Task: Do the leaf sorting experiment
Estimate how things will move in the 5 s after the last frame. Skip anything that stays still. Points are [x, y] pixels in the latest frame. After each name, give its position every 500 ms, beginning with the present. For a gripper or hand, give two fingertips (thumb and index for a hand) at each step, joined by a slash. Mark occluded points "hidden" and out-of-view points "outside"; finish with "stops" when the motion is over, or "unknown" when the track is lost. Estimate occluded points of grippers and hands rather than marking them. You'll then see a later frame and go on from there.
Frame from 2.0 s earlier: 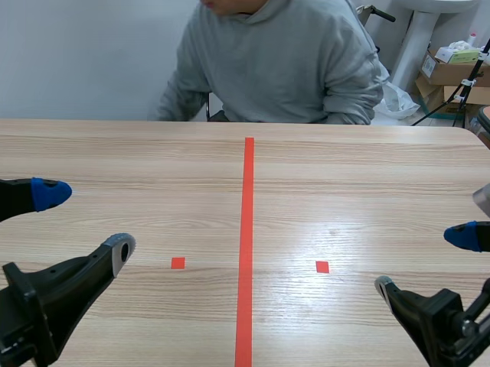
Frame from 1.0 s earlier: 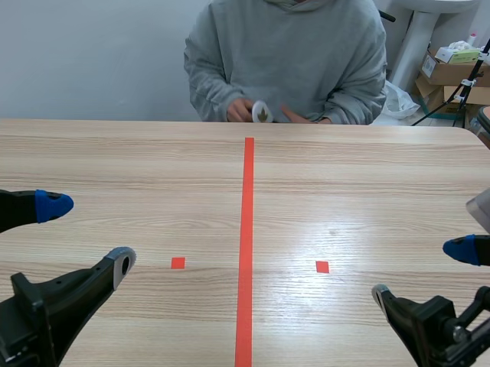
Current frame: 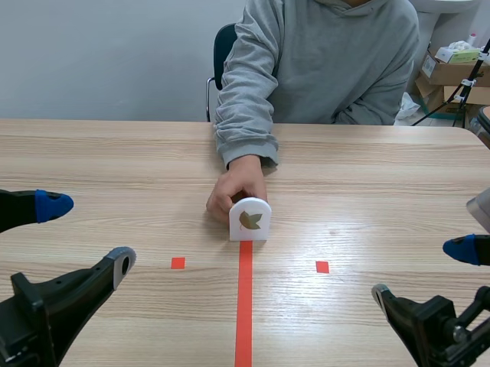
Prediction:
hand on the left: [261, 211]/[239, 216] [217, 119]/[191, 120] outside outside outside outside outside outside outside outside outside
robot's right gripper: [386, 284]/[455, 248] [386, 284]/[455, 248] [386, 284]/[455, 248] [386, 284]/[455, 248] [386, 284]/[455, 248] [386, 285]/[455, 249] [399, 248]/[464, 205] [348, 219]/[386, 181] [258, 230]/[287, 189] [227, 240]/[254, 197] [240, 222]/[246, 213]

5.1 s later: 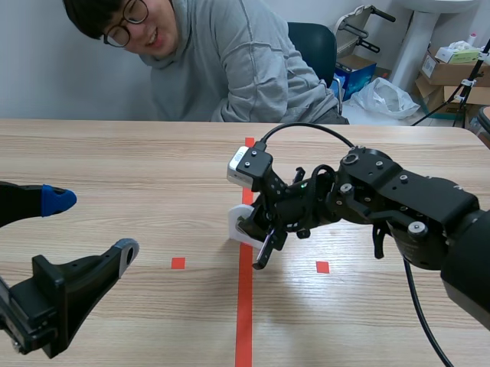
white arched stand with lobed green leaf: [247, 226] [305, 187] [357, 158] [386, 173] [415, 187] [438, 199] stops
white stand with sprig of small leaves: hidden hidden hidden hidden hidden hidden hidden [242, 183] [244, 197] [246, 207] [246, 207]
hand on the left: outside outside [211, 129]/[198, 138] outside outside outside outside [248, 174]/[225, 188] [263, 195]/[216, 205] outside outside
robot's right gripper: [242, 219]/[244, 215] [254, 204]/[256, 202] [376, 135]/[379, 134] [446, 140]/[450, 140] [436, 187]/[440, 187] [419, 191]/[469, 194] [427, 176]/outside [375, 229]/[437, 185] [385, 296]/[438, 236] [390, 295]/[444, 237] [391, 296]/[444, 239]

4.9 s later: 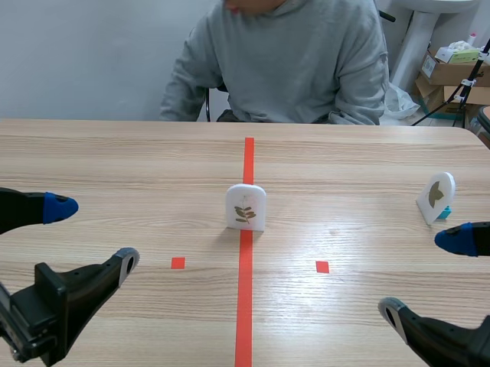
white stand with sprig of small leaves: [246, 207] [246, 207] [246, 207] [246, 207] [246, 207] [246, 207] [246, 207] [246, 208] [249, 198] [217, 169] [86, 144]
robot's left gripper: [75, 211]/[129, 250] [75, 211]/[129, 250] [75, 211]/[129, 250] [75, 211]/[129, 250] [134, 201]/[172, 235] [209, 191]/[237, 227] [240, 188]/[268, 226] [243, 198]/[259, 224] [250, 211]/[250, 212] [220, 147]/[221, 147] [63, 135]/[63, 135]
robot's right gripper: [391, 297]/[445, 240] [390, 295]/[444, 238] [390, 295]/[444, 238] [390, 295]/[444, 238] [390, 295]/[444, 239] [392, 298]/[445, 240] [392, 298]/[445, 240] [392, 298]/[445, 240] [392, 298]/[445, 240] [392, 298]/[445, 240] [390, 284]/[444, 228]

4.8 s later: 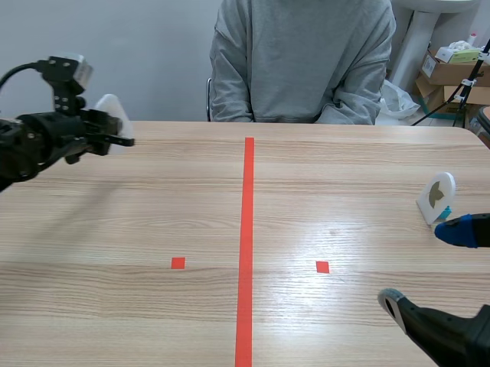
white stand with sprig of small leaves: [113, 124] [44, 174] [48, 181] stops
yellow leaf on purple base: hidden hidden hidden hidden hidden hidden [271, 91] [252, 183] [247, 206] stops
hand on the left: outside outside outside outside outside outside [275, 103]/[272, 114] [260, 191]/[244, 200] [261, 156]/[233, 165] outside outside
robot's left gripper: [109, 124]/[109, 124] [45, 172]/[46, 172] [38, 178]/[51, 179] [17, 177]/[71, 179] outside/[46, 122] [72, 165]/[129, 211] [81, 225]/[140, 280] [68, 234]/[126, 289] stops

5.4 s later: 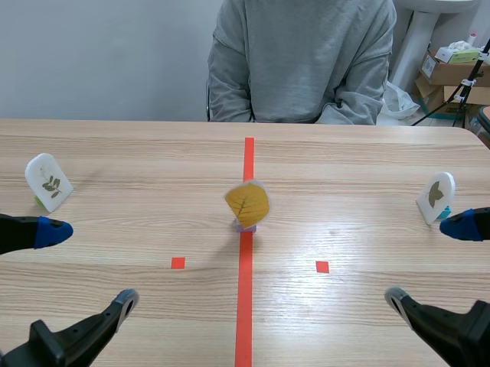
yellow leaf on purple base: [247, 206] [247, 206] [247, 206] [247, 206] [246, 207] [245, 208] [249, 201] [274, 186] [360, 174] [417, 194] [474, 213]
robot's left gripper: [68, 235]/[127, 288] [68, 235]/[127, 288] [34, 237]/[99, 284] outside/[50, 256] outside/[54, 259] outside/[54, 259] outside/[54, 259] outside/[54, 259] outside/[55, 256] outside/[58, 259] outside/[58, 259]
robot's right gripper: [396, 286]/[449, 227] [383, 260]/[422, 188] [331, 246]/[353, 185] [264, 204]/[289, 162] [240, 228]/[262, 187] [247, 210]/[253, 199] [248, 202]/[248, 202] [280, 172]/[280, 172] [383, 175]/[383, 175] outside outside

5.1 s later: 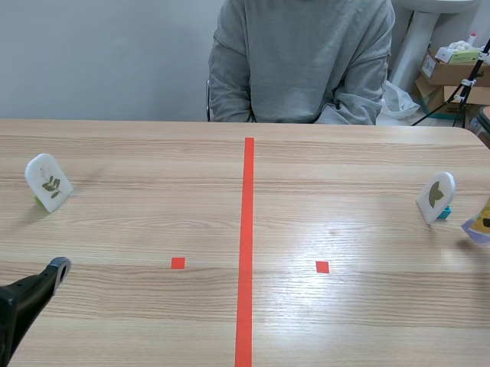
yellow leaf on purple base: [485, 217] [478, 218] [471, 219] stops
hand on the left: outside outside outside outside outside outside [268, 231]/[234, 237] [276, 187]/[244, 193] [286, 128]/[257, 135] outside outside
robot's left gripper: outside/[58, 259] outside/[58, 259] outside/[58, 262] outside/[65, 268] outside/[68, 258] stops
robot's right gripper: outside [481, 213]/[485, 213] [453, 218]/outside [472, 210]/outside [434, 253]/[488, 209] [394, 281]/[448, 223] [389, 287]/[442, 229] [389, 287]/[442, 229] [389, 287]/[442, 229] [390, 288]/[443, 229] [394, 293]/[447, 233]

